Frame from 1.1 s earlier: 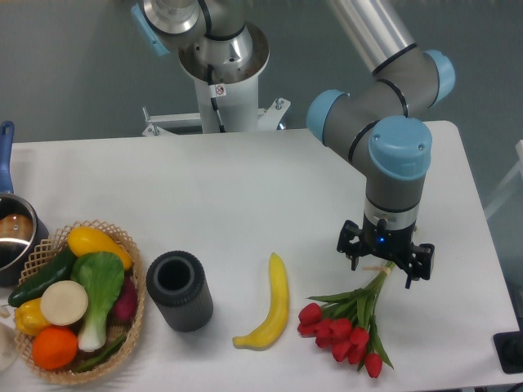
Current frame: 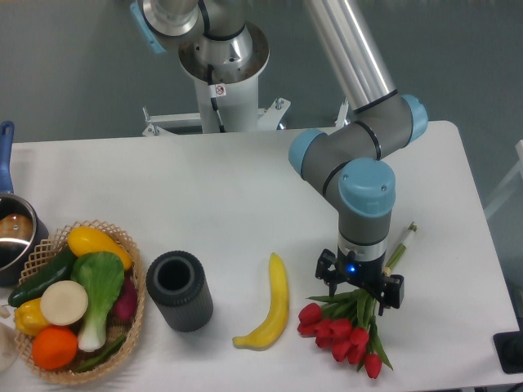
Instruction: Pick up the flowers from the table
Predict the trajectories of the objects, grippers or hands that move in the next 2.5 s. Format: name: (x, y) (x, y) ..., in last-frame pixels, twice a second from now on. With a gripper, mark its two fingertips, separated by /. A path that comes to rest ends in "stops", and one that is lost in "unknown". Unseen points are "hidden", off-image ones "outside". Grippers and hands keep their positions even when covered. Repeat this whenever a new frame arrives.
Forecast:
bunch of red tulips: (355, 315) (355, 316) (356, 316) (359, 310) (377, 299) (395, 289)
gripper: (379, 311)/(334, 293) (380, 312)/(337, 294) (369, 317)/(338, 302) (356, 306)/(356, 306) (385, 291)/(385, 291) (401, 269)/(400, 269)

